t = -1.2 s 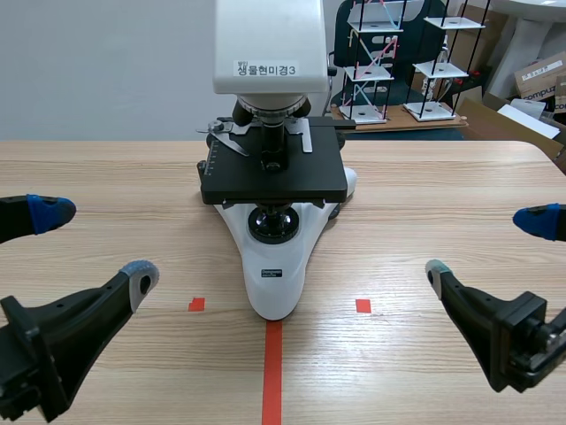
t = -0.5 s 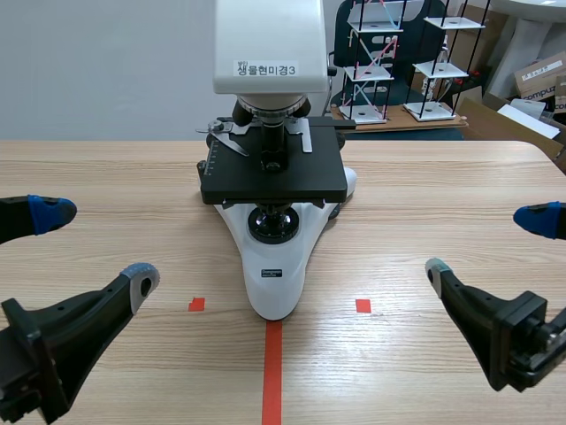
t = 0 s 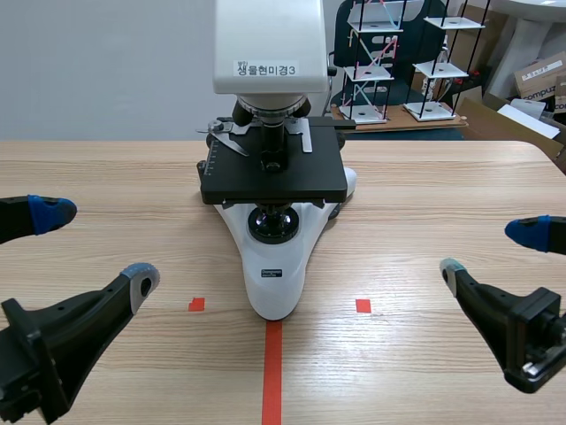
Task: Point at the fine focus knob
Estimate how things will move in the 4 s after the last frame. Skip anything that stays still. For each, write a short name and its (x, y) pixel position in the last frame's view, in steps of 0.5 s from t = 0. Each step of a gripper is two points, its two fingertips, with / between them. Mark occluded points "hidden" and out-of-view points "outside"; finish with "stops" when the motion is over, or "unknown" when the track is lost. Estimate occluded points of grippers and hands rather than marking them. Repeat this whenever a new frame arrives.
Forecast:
robot's right gripper: (464, 267)/(524, 232) (516, 241)/(543, 233) (484, 145)/(485, 145) (423, 133)/(424, 133) stops

